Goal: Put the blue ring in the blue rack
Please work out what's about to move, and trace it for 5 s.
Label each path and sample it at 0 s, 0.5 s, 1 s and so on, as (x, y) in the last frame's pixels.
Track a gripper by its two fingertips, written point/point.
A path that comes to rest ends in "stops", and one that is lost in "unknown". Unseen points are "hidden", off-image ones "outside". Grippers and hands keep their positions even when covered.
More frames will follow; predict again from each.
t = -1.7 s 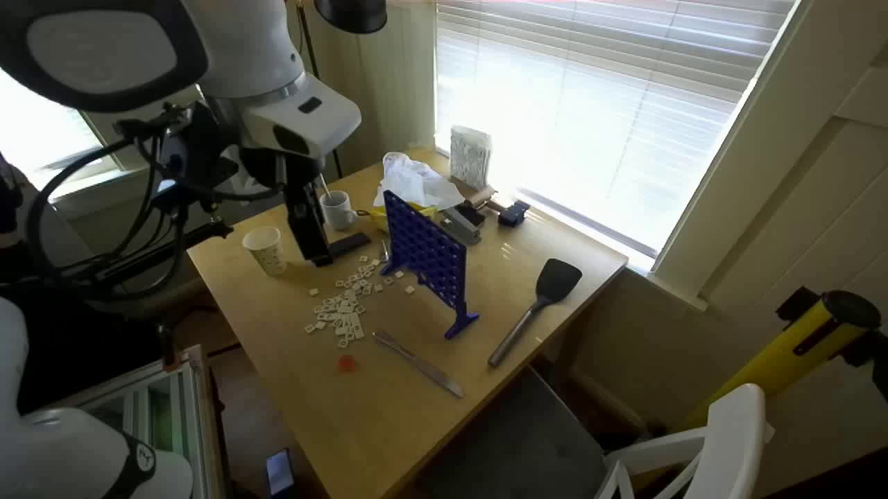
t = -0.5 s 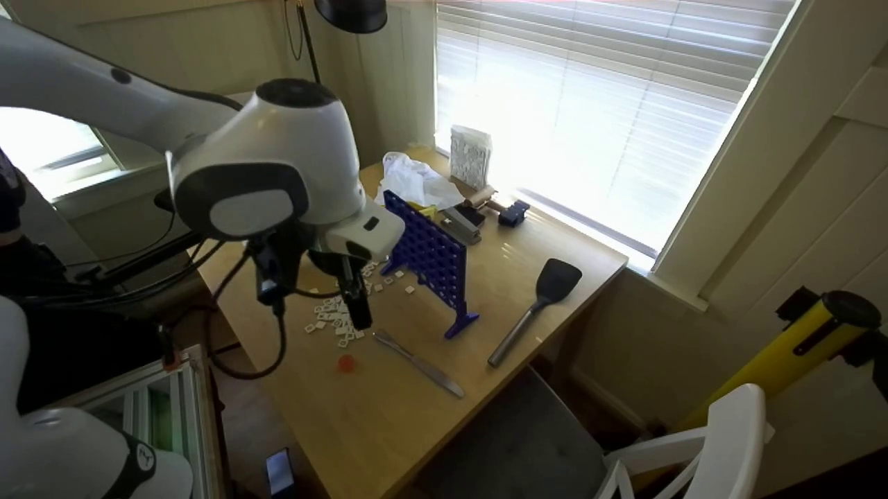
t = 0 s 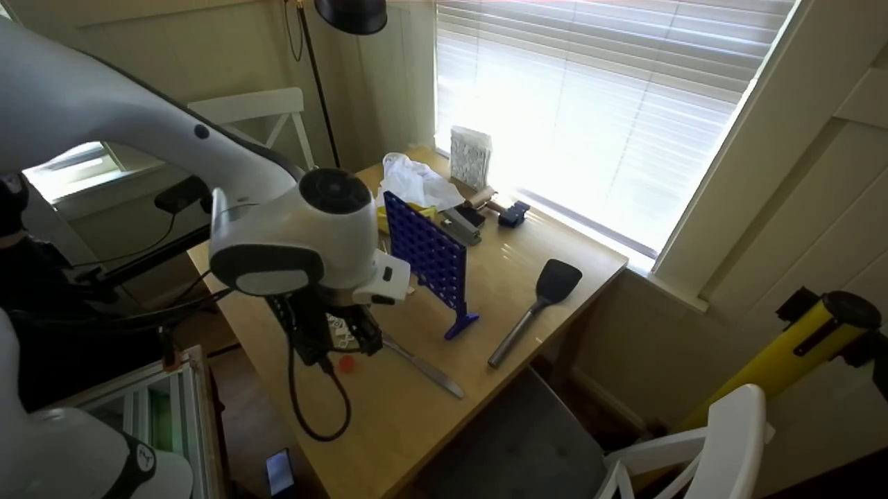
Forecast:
gripper: (366, 349)/(340, 313) (364, 356)/(338, 320) (367, 366)/(341, 331) (371, 383)/(346, 349) (368, 389)/(344, 356) (363, 384)/(338, 353) (357, 377)/(343, 362) (355, 375)/(342, 362) (353, 369)/(348, 364) (351, 369)/(348, 366) (348, 360)/(347, 359)

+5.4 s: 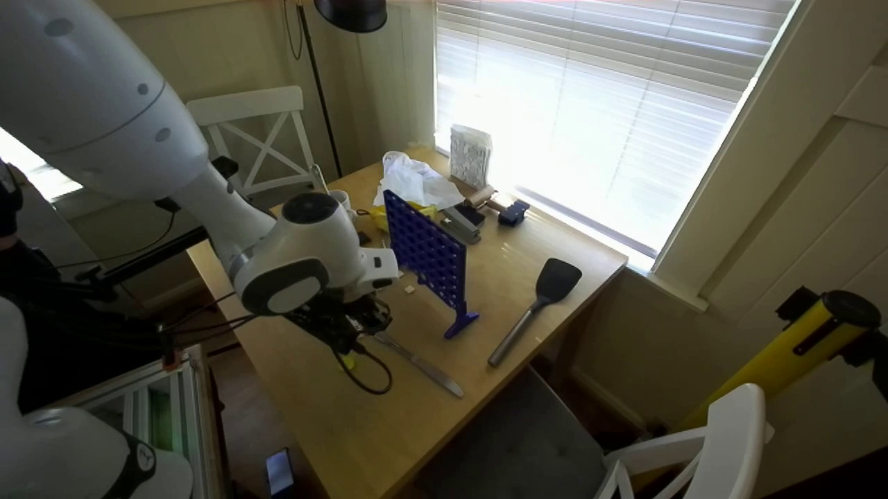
red game disc: hidden hidden hidden (406, 233) (427, 189) (429, 190) (431, 192) (431, 198) stops
gripper: (374, 331)/(373, 330) (395, 294)/(393, 294) (391, 289)/(389, 289) (415, 221)/(414, 222) (431, 179)/(429, 181) (438, 182)/(437, 183) (434, 182)/(433, 183) (432, 190)/(431, 192) (434, 195)/(433, 197) stops

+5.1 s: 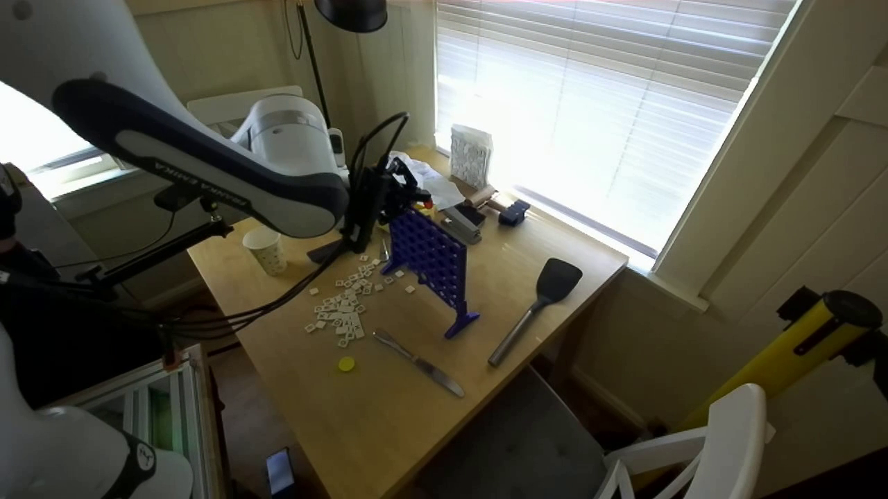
red game disc: (427, 204) (429, 208) (430, 213) (431, 217) (431, 219) (431, 221) (431, 224) (431, 225) hidden hidden hidden
gripper: (426, 196)/(425, 198) (431, 201)/(431, 202) (432, 207)/(431, 208) (430, 207)/(429, 208) (427, 206)/(426, 207) (429, 208)/(428, 210) (430, 215)/(430, 216) (429, 215)/(429, 216) (432, 204)/(423, 226) (413, 195)/(392, 231) (384, 235)/(350, 262)

